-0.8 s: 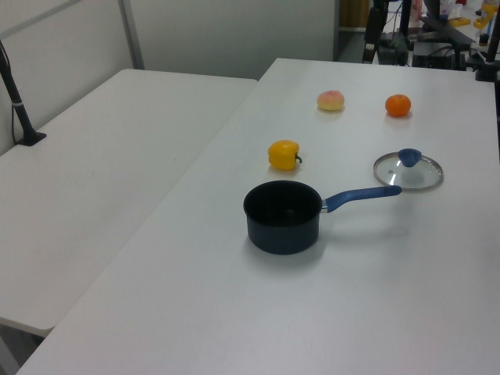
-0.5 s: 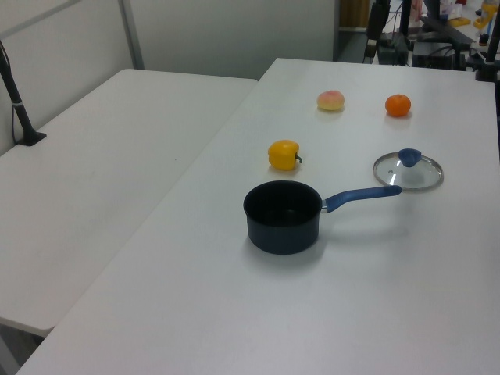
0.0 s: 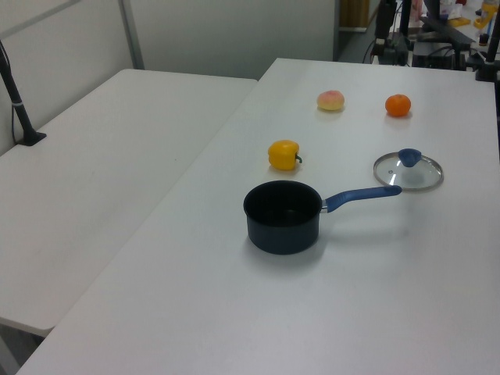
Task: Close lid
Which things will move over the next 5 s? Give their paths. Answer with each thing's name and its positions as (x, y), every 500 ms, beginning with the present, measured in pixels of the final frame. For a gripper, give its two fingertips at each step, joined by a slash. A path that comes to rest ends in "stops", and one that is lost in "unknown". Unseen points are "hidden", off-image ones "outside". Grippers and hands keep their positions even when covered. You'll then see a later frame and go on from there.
glass lid with blue knob: (408, 170) (408, 170) (408, 170) (408, 170) (408, 170) (408, 170) (409, 168) (406, 154) (385, 126) (341, 150) (312, 182)
gripper: (381, 43)/(377, 56) (402, 72)/(401, 87) (419, 101)/(419, 118) (416, 124)/(414, 142) (410, 142)/(408, 160) (408, 148)/(405, 166) (408, 156)/(406, 168) (409, 141)/(407, 154) (388, 107)/(386, 117) (339, 134)/(339, 146) (309, 162)/(311, 177)

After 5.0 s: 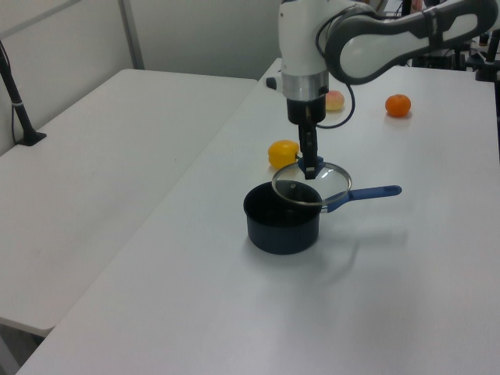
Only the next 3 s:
glass lid with blue knob: (312, 182) (294, 188) (285, 196) (284, 200) stops
gripper: (309, 163)/(311, 177) (289, 170)/(291, 186) (283, 177)/(285, 193) (281, 181)/(283, 197) (281, 178)/(284, 199) (284, 154)/(287, 178) (361, 87)/(358, 105)

